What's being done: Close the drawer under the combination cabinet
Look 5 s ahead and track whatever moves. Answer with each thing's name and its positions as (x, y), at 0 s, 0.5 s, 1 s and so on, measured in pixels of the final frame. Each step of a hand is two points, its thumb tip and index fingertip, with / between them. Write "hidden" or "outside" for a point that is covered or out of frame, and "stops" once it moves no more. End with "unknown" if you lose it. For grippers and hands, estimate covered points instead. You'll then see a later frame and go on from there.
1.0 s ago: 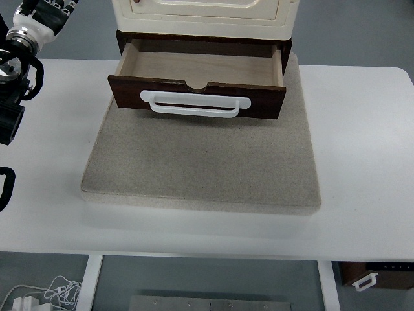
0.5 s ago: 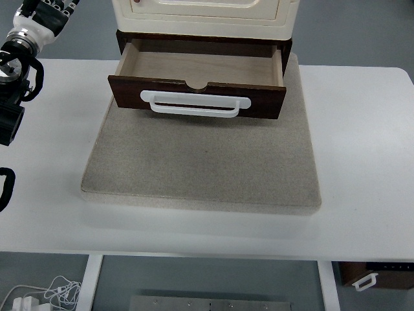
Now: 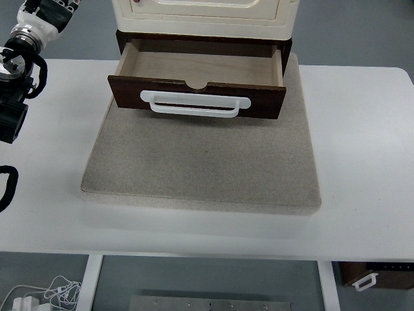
black and white robot hand: outside outside outside outside outside (304, 89)/(343, 16) (262, 207)/(311, 157) (214, 211)/(254, 174) (202, 189)/(237, 155) (195, 173)/(226, 139) (193, 157)/(220, 124)

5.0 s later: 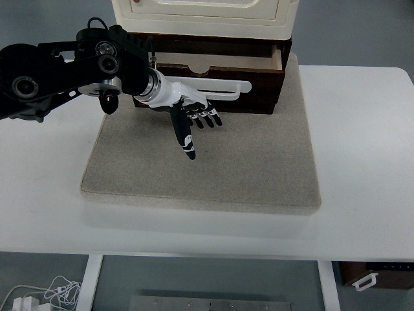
dark wooden drawer with white handle: (201, 74) (202, 69) (202, 67) stops
black and white robot hand: (193, 158)/(221, 124) (189, 137)/(213, 105) (184, 130)/(205, 99) (179, 122)/(197, 92) (182, 120)/(203, 90) (216, 103)/(248, 73) (262, 5)/(298, 0) outside outside outside outside

